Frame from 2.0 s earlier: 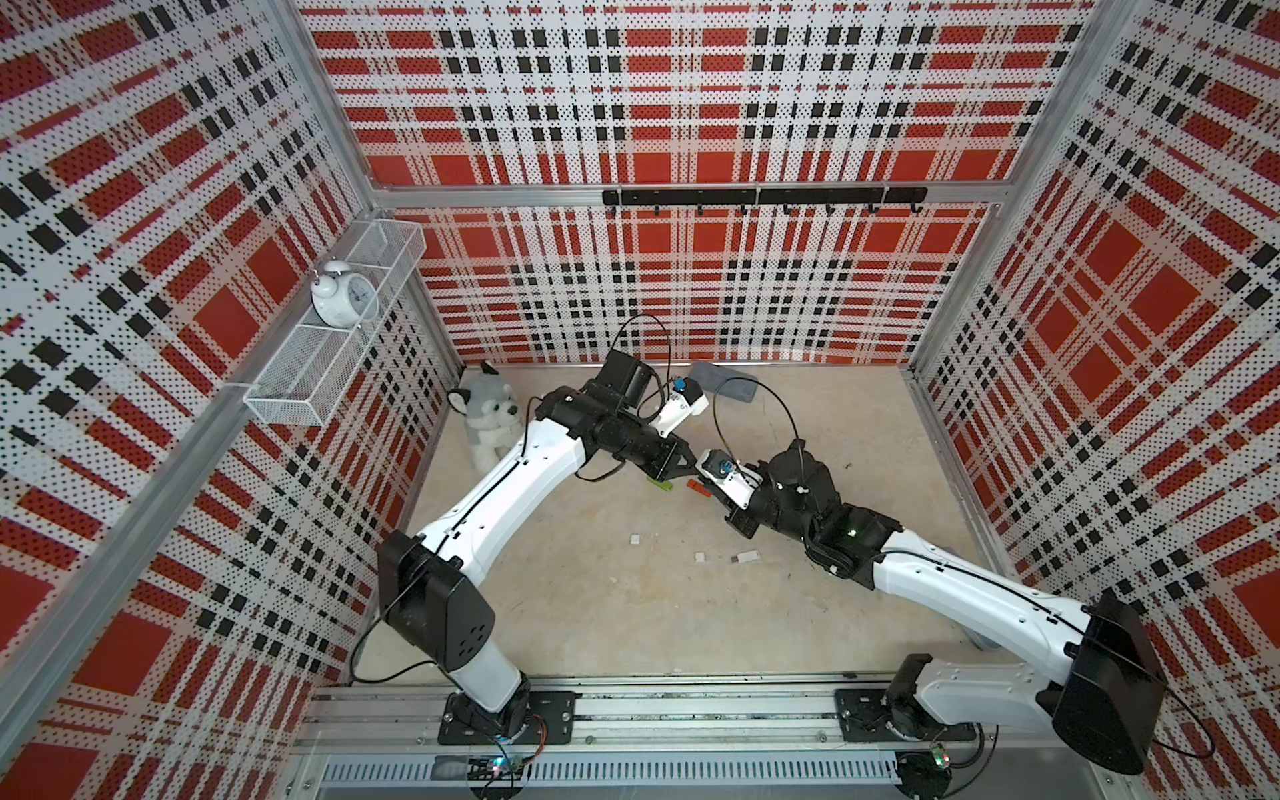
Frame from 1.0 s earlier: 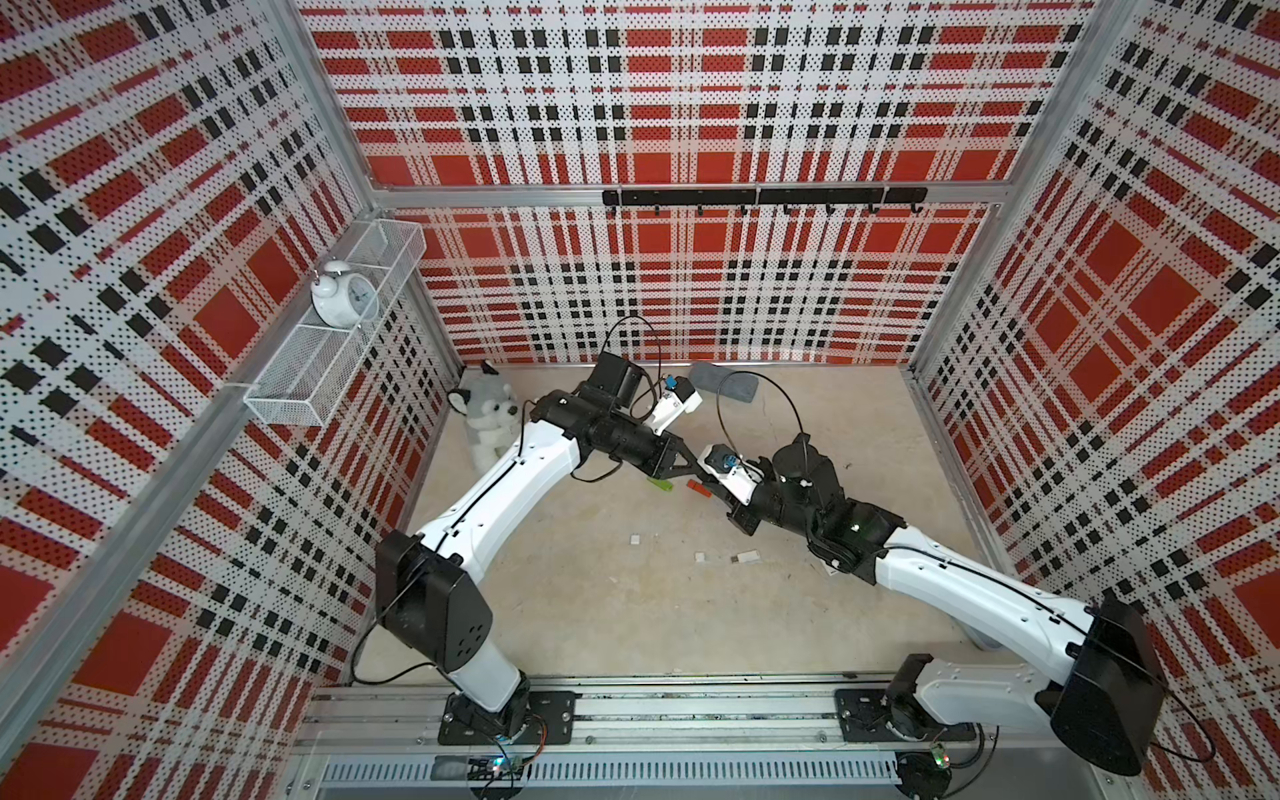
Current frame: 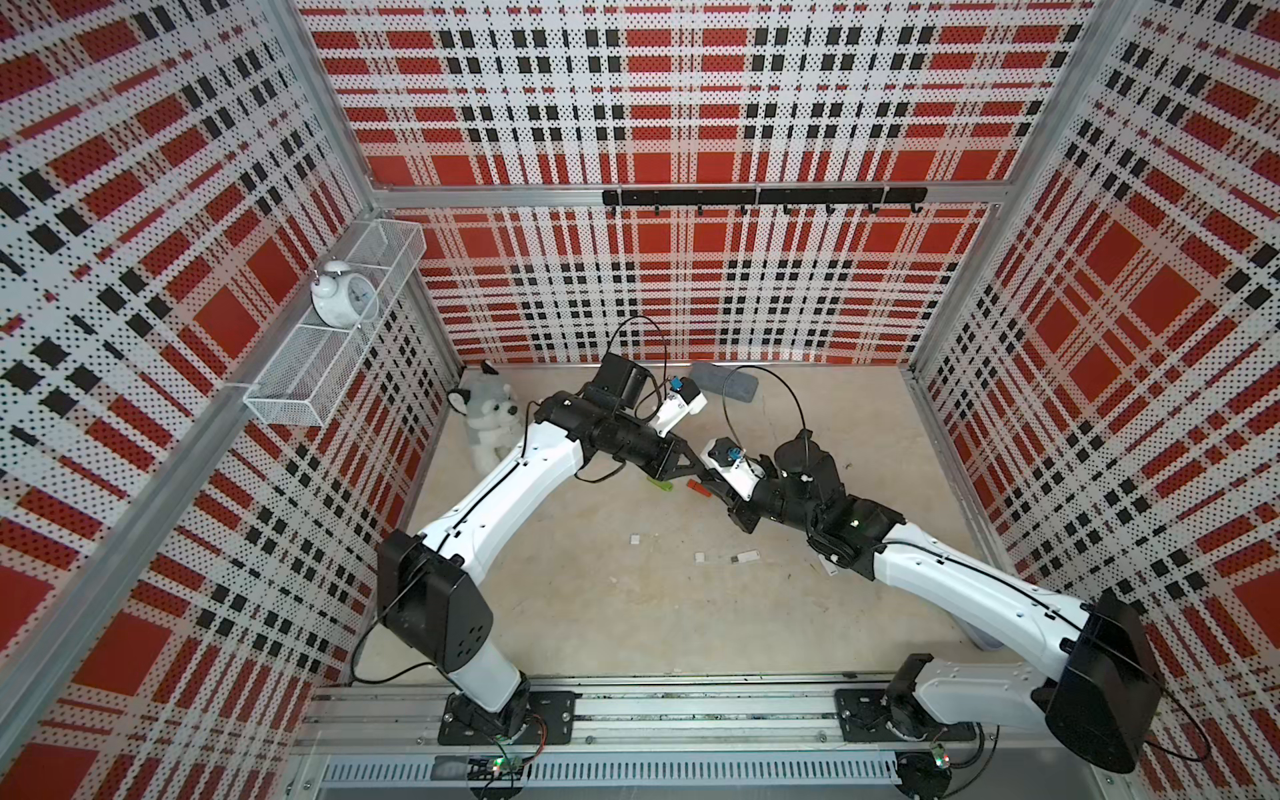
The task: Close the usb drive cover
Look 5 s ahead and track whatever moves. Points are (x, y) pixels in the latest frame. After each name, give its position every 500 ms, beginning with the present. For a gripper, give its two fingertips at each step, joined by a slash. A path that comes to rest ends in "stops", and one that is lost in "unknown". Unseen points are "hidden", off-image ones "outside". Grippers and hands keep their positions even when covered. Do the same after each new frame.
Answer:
black USB drive: (706, 476) (714, 484) (735, 500) (736, 522) hidden hidden hidden hidden hidden hidden hidden
black USB cap: (698, 466) (706, 476) (729, 494) (730, 514) hidden hidden hidden hidden hidden hidden hidden
robot's left gripper: (701, 469)/(704, 471) (661, 426)/(697, 446) (573, 418)/(622, 424) (553, 435)/(600, 431) (547, 447)/(589, 437) (536, 448)/(580, 435) stops
robot's right gripper: (701, 483)/(707, 474) (716, 490)/(722, 482) (732, 507)/(738, 503) (736, 529)/(751, 520) (702, 511)/(725, 502) (692, 547)/(717, 542) (689, 556)/(712, 551) stops

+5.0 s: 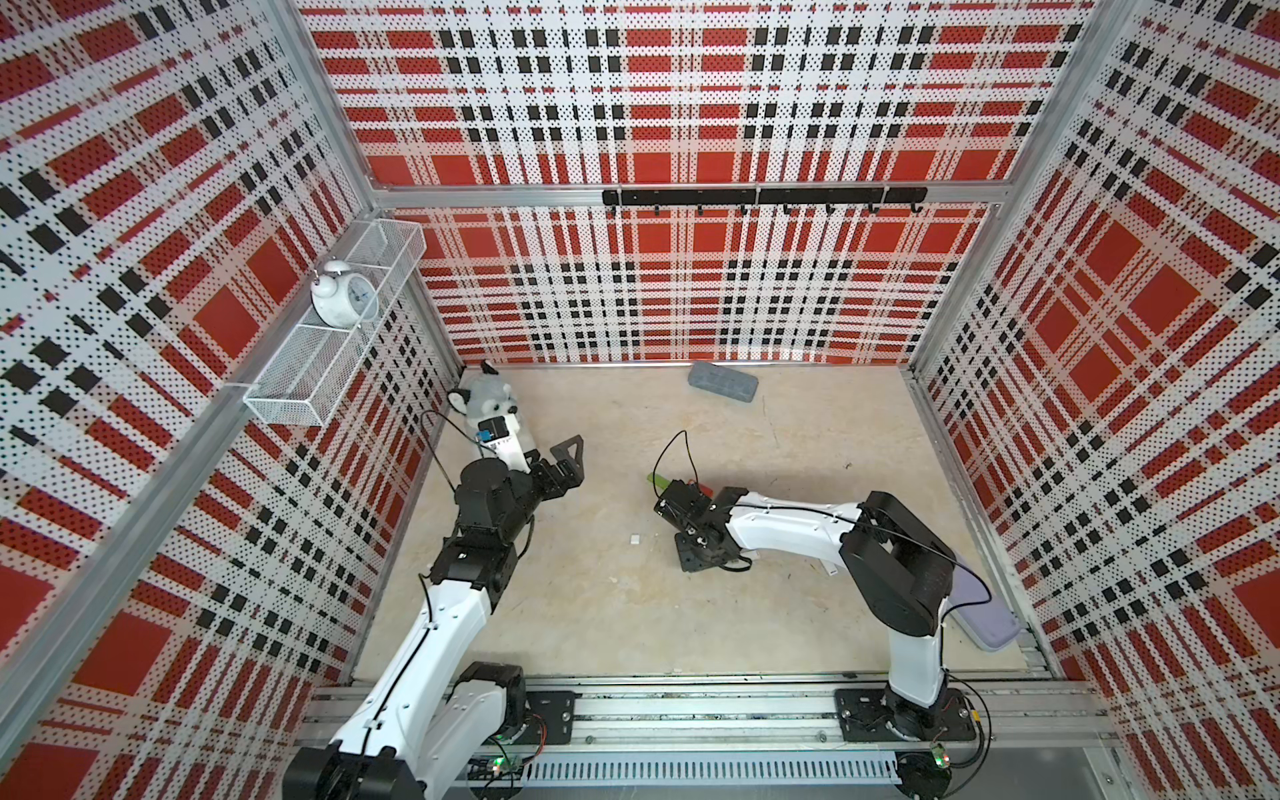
white USB cap: hidden hidden hidden (674, 506) (674, 506) (674, 505) (674, 504) (674, 504) (676, 500) (676, 483) (657, 472)
robot's left gripper: (537, 452)/(579, 440) (579, 464)/(610, 459) (663, 485)/(684, 496) (684, 498)/(692, 503) (690, 501)/(692, 502) (686, 497)/(688, 499) (686, 495)/(688, 497) (685, 495)/(688, 497) (686, 496)/(689, 498) (668, 480)/(671, 481) (649, 473)/(651, 474)
robot's right gripper: (697, 556)/(706, 554) (695, 521)/(701, 514) (692, 505)/(694, 495) (688, 506)/(691, 496) (689, 507)/(692, 497) (690, 507)/(695, 489) (691, 502)/(694, 492) (690, 503)/(692, 493) (690, 504)/(693, 495) (729, 505)/(736, 485) (750, 570)/(750, 551)

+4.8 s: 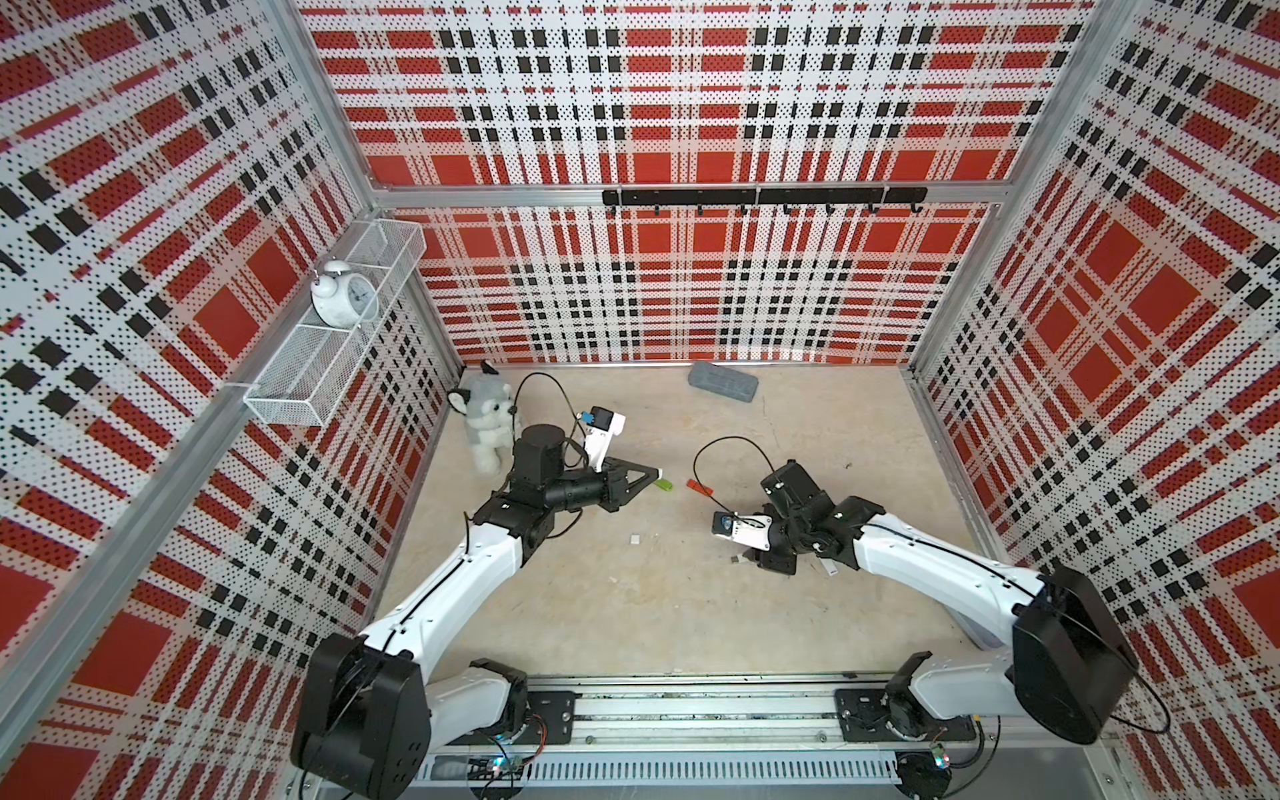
white USB cap: (660, 472) (654, 471) (647, 468) (642, 467) (642, 468) (659, 476) (692, 465) (705, 467) stops
robot's left gripper: (654, 473)/(656, 474) (643, 469)/(646, 470) (643, 470)/(646, 471) (636, 467)/(639, 468) (636, 468)/(639, 469) (645, 474)/(647, 475) (690, 463)/(693, 465) (700, 465)/(703, 467) stops
robot's right gripper: (747, 554)/(749, 535) (749, 573)/(749, 554) (747, 564)/(747, 549) (747, 564)/(747, 550) (743, 565)/(743, 555) (732, 524)/(733, 515) (727, 491)/(730, 481) (723, 481)/(728, 471) stops

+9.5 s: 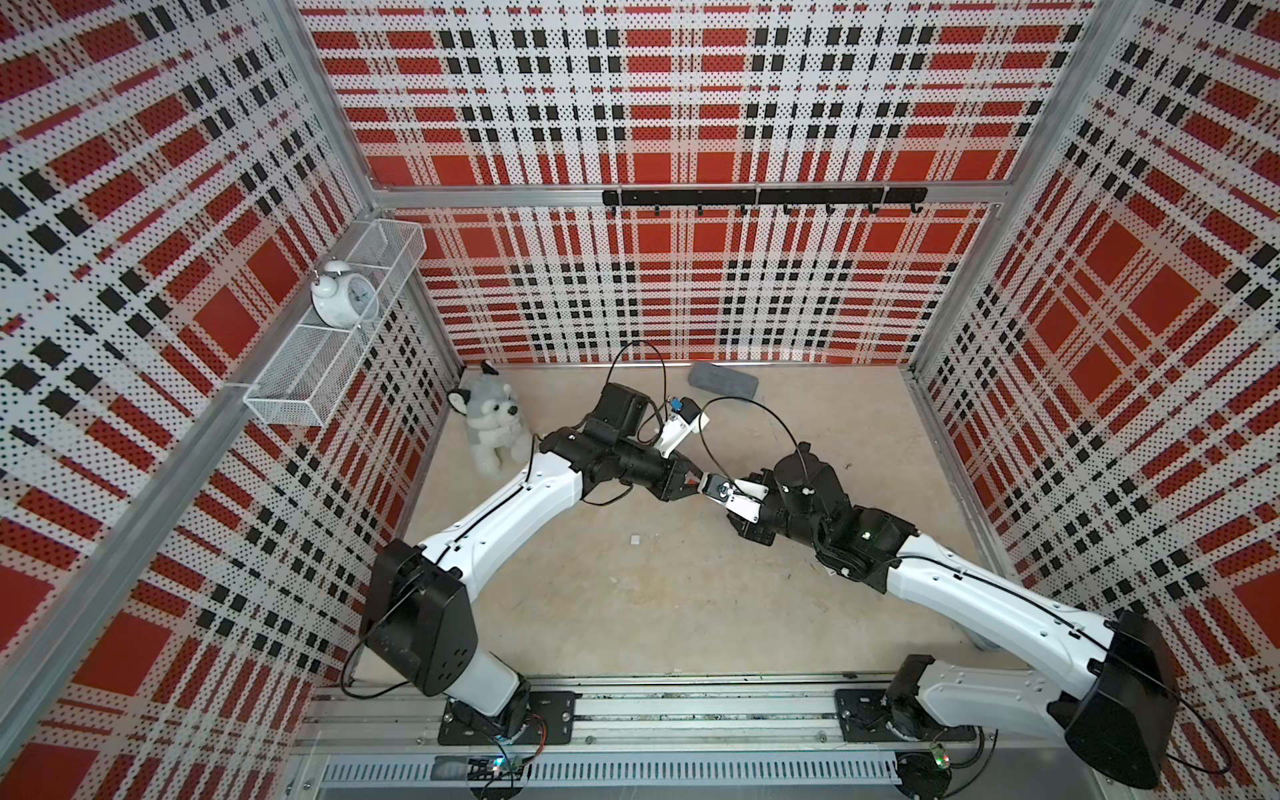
robot's left gripper: (711, 487)/(714, 489) (714, 481)/(716, 482) (714, 483)/(717, 484) (718, 480)/(721, 482) (714, 474)/(720, 478) (703, 463)/(720, 473) (694, 444)/(714, 463) (609, 432)/(646, 435) (555, 449)/(596, 439) (542, 450)/(582, 437) (533, 458)/(572, 443)
robot's right gripper: (718, 496)/(722, 487) (718, 490)/(722, 481) (720, 491)/(724, 482) (715, 484)/(720, 475) (714, 482)/(718, 472) (714, 477)/(719, 468) (708, 488)/(713, 478) (706, 505)/(710, 496) (699, 533)/(704, 527) (696, 531)/(706, 519) (676, 518)/(686, 501)

